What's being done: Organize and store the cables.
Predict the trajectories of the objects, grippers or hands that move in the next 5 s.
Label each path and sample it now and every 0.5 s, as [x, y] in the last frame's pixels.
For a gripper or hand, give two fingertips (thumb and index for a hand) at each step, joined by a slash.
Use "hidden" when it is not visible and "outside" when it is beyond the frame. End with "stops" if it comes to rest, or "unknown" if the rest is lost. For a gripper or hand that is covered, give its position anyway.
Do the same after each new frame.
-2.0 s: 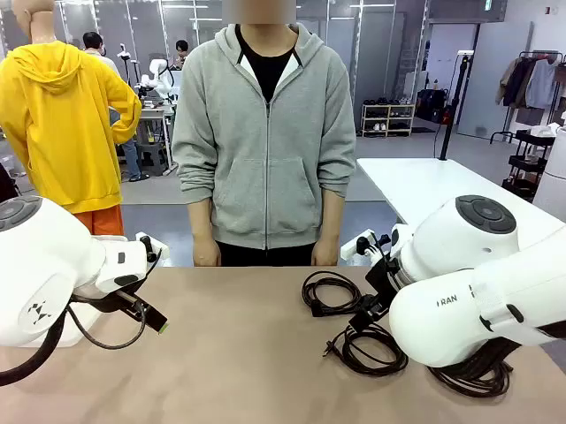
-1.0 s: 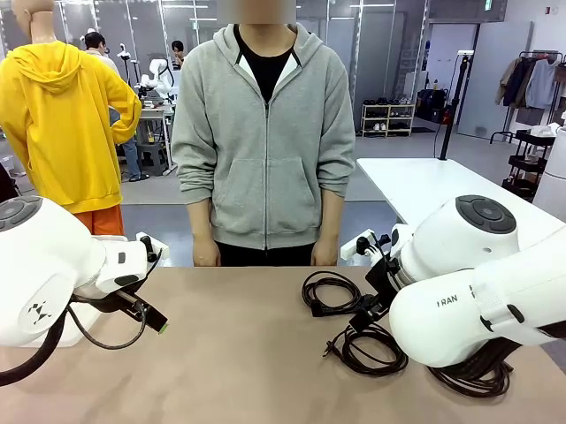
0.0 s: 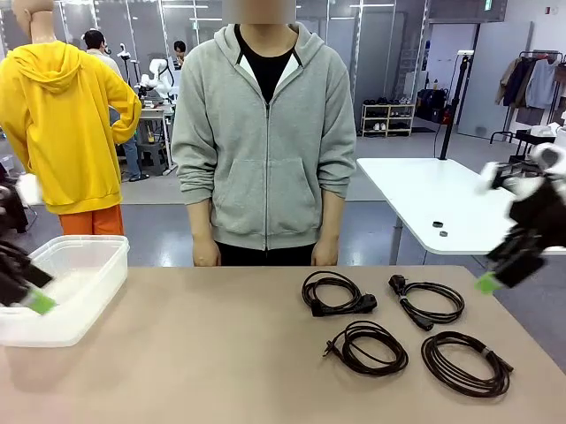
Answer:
coiled black power cord: [336, 295] [336, 295] [336, 295] [336, 295] [334, 294] [321, 278] [315, 217] [318, 213] [338, 196] [375, 189] [397, 182]
hand on the left: [218, 266]/[212, 273] [218, 266]/[212, 273] [219, 266]/[213, 273] [228, 264]/[222, 271] [241, 258]/[236, 262] [253, 258]/[249, 263] [321, 204]/[324, 230] [338, 210]/[333, 223] [362, 190]/[358, 203] [403, 181]/[400, 194] [417, 180]/[414, 192]
hand on the right: [313, 264]/[319, 272] [312, 264]/[318, 272] [311, 264]/[317, 271] [317, 263]/[321, 273] [341, 295]/[352, 312] [333, 268]/[342, 280] [328, 211]/[337, 222] [323, 200]/[333, 213] [343, 180]/[350, 188] [376, 171]/[385, 177] [392, 164]/[402, 169]
robot's left gripper: [47, 310]/[48, 284] outside outside outside stops
robot's right gripper: [495, 261]/[484, 288] outside outside outside outside outside outside [514, 252]/[491, 263] [464, 264]/[431, 266] [425, 286]/[390, 286] [422, 287]/[387, 286]

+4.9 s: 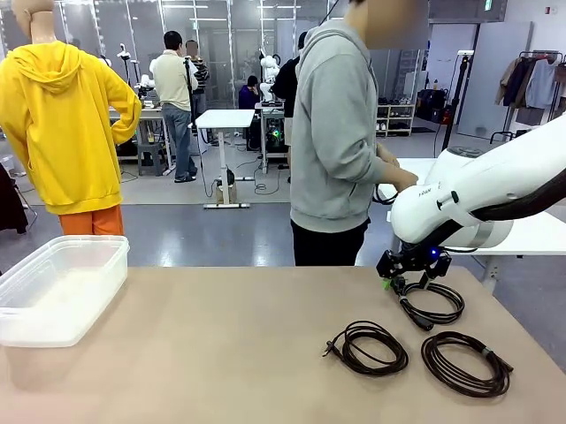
coiled black power cord: [393, 185] [416, 171] [421, 169] [424, 165] [410, 164] [393, 178] [389, 170] [396, 171] [402, 176] [401, 179] [398, 184]
black power cord with grey tie: [427, 302] [427, 302] [427, 302] [427, 302] [427, 302] [424, 303] [424, 288] [424, 285] [422, 283] [398, 266] [338, 261]
hand on the left: [417, 178]/[413, 190] [417, 186]/[419, 198] [432, 179]/[431, 191] [426, 154]/[424, 162] [410, 150]/[411, 160] [393, 163]/[389, 172] [384, 162]/[385, 174] [390, 163]/[388, 177] [395, 164]/[395, 178] [391, 162]/[393, 175] [386, 163]/[389, 174]
hand on the right: [390, 165]/[399, 170] [401, 158]/[413, 163] [407, 156]/[419, 159] [409, 149]/[421, 152] [396, 146]/[408, 150] [381, 155]/[393, 160] [376, 149]/[389, 148] [380, 150]/[392, 152] [386, 155]/[398, 159] stops
robot's right gripper: [422, 287]/[387, 286] [422, 288]/[387, 287] [422, 301]/[388, 297] [418, 302]/[386, 296] [412, 303]/[388, 299] [403, 302]/[395, 301] [402, 286]/[395, 285] [404, 277]/[397, 276] [404, 280]/[397, 280] [382, 258]/[374, 259] [317, 259]/[309, 260]

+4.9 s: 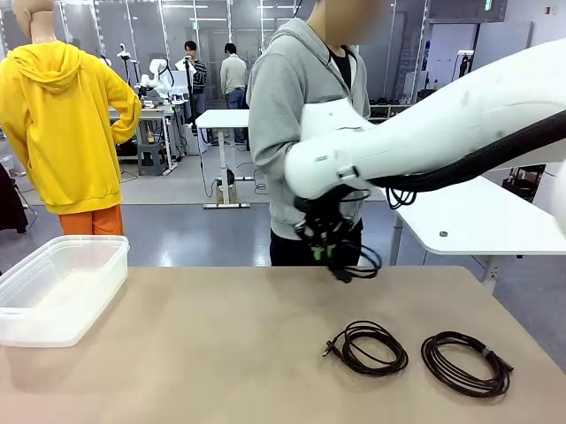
coiled black power cord: [398, 184] hidden hidden hidden hidden hidden [387, 172] hidden [392, 164] [388, 166] [388, 171]
black power cord with grey tie: [349, 257] [293, 278] [268, 306] [262, 314] [260, 317] stops
hand on the left: [386, 163]/[389, 175] [383, 160]/[387, 169] [388, 146]/[392, 154] [392, 141]/[396, 148] [395, 138]/[399, 145] [394, 141]/[398, 148] [394, 145]/[397, 152] stops
hand on the right: [386, 156]/[398, 162] [383, 153]/[395, 157] [383, 140]/[396, 144] [389, 137]/[401, 142] [396, 137]/[408, 142] [397, 139]/[410, 146] [399, 141]/[411, 149] [402, 142]/[413, 150] [407, 145]/[416, 155] [405, 146]/[413, 156] [404, 149]/[410, 159]
robot's right gripper: [330, 255]/[322, 256] [271, 276]/[264, 277] [246, 306]/[238, 307] [246, 312]/[225, 314] [250, 307]/[219, 309] [268, 279]/[231, 284] [316, 257]/[282, 261] [378, 254]/[343, 256] [460, 259]/[427, 269] [506, 270]/[472, 278] [502, 269]/[468, 278]

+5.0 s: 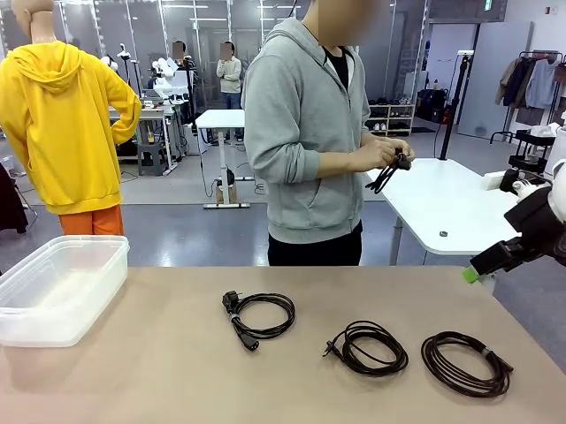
coiled black power cord: [388, 171] [383, 174] [375, 182] [394, 188] [405, 191] [405, 196] [406, 218] [410, 254] [415, 290] [414, 298] [412, 299]
black velcro cable tie: [396, 158] [394, 161] [386, 167] [401, 184] [409, 192] [408, 198] [409, 226] [413, 265] [417, 305] [417, 314] [416, 316]
hand on the left: [393, 148]/[395, 154] [397, 150]/[396, 158] [388, 163]/[389, 174] [401, 180]/[396, 192] [402, 188]/[399, 200] [395, 192]/[396, 204] [393, 217]/[392, 227] [397, 259]/[403, 269] [401, 301]/[414, 311] [394, 289]/[403, 299] [384, 263]/[387, 272]
hand on the right: [404, 149]/[410, 159] [400, 152]/[403, 162] [390, 162]/[394, 169] [395, 175]/[404, 181] [406, 183]/[419, 189] [417, 189]/[429, 197] [411, 204]/[419, 212] [394, 216]/[401, 223] [376, 227]/[382, 234] [371, 232]/[377, 238] [370, 235]/[376, 242]
robot's left gripper: outside outside outside outside [27, 282]/[29, 257] [147, 261]/[142, 241] [172, 263]/[162, 245] [189, 260]/[172, 248] [242, 267]/[211, 261] [239, 273]/[202, 275] [252, 281]/[215, 289]
robot's right gripper: [502, 269]/[468, 278] [519, 269]/[497, 287] [557, 294]/[562, 325] stops

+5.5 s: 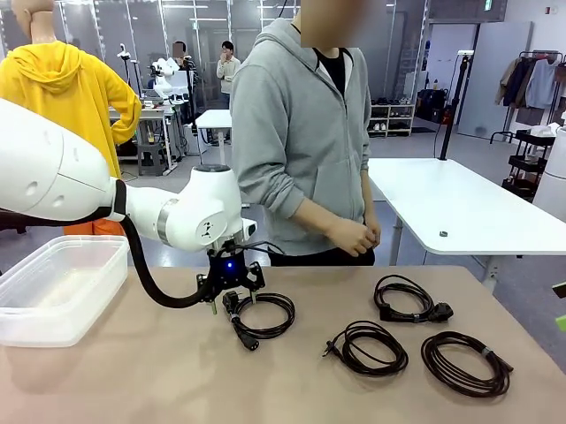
black power cord with grey tie: [259, 318] [259, 318] [259, 318] [258, 311] [254, 295] [242, 270] [241, 264] [193, 249] [97, 242] [47, 253] [48, 254]
thin coiled black cable: [368, 349] [356, 330] [345, 312] [352, 277] [388, 220] [417, 178] [398, 169] [369, 176] [358, 179] [356, 183] [369, 171]
hand on the left: [374, 238]/[371, 246] [357, 257]/[360, 265] [341, 276]/[350, 284] [347, 263]/[356, 273] [387, 202]/[384, 217] [409, 162]/[407, 175] [383, 162]/[384, 176] [357, 170]/[365, 183] [352, 172]/[361, 185] [351, 181]/[362, 195] [365, 169]/[376, 179]
hand on the right: [369, 238]/[375, 245] [376, 236]/[380, 243] [382, 234]/[385, 241] [390, 230]/[390, 238] [398, 222]/[394, 235] [399, 187]/[392, 198] [393, 169]/[397, 181] [376, 169]/[383, 181] [365, 172]/[373, 182] [367, 177]/[371, 188] [381, 164]/[386, 172]
robot's left gripper: [251, 300]/[216, 308] [250, 310]/[214, 318] [234, 320]/[232, 321] [237, 317]/[228, 319] [236, 298]/[228, 300] [219, 256]/[211, 256] [219, 257]/[211, 258] [189, 245]/[181, 245] [80, 227]/[73, 227] [27, 245]/[19, 246] [27, 246]/[19, 246]

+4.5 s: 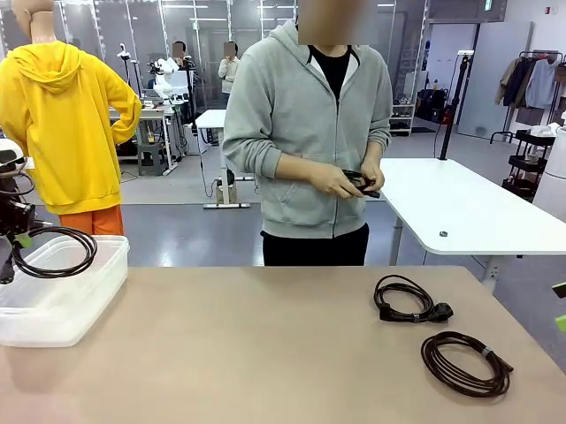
black power cord with grey tie: [47, 253] [48, 254] [50, 264] [58, 280] [60, 298] stops
thin coiled black cable: [356, 183] [369, 171] [376, 166] [372, 166] [371, 164] [368, 163] [371, 162] [374, 162] [385, 165] [402, 168] [419, 171]
hand on the left: [351, 181]/[362, 195] [365, 169]/[376, 179] [378, 162]/[384, 171] [372, 165]/[381, 172] [371, 164]/[375, 170] [371, 158]/[377, 167] [375, 157]/[380, 166] [379, 156]/[383, 164] [394, 160]/[392, 170] [406, 186]/[407, 193] [418, 212]/[423, 216]
hand on the right: [367, 177]/[371, 188] [381, 164]/[386, 172] [386, 159]/[391, 167] [379, 158]/[385, 166] [377, 156]/[382, 163] [378, 155]/[386, 165] [382, 155]/[388, 165] [386, 155]/[390, 164] [396, 157]/[397, 168] [411, 161]/[415, 168] [427, 164]/[432, 167]
robot's left gripper: [27, 245]/[19, 246] [27, 246]/[19, 246] [33, 255]/[26, 255] [46, 270]/[37, 269] [53, 266]/[32, 264] [55, 259]/[24, 256] [55, 260]/[24, 257] [55, 260]/[24, 257] [55, 260]/[24, 257] [46, 240]/[20, 237] outside

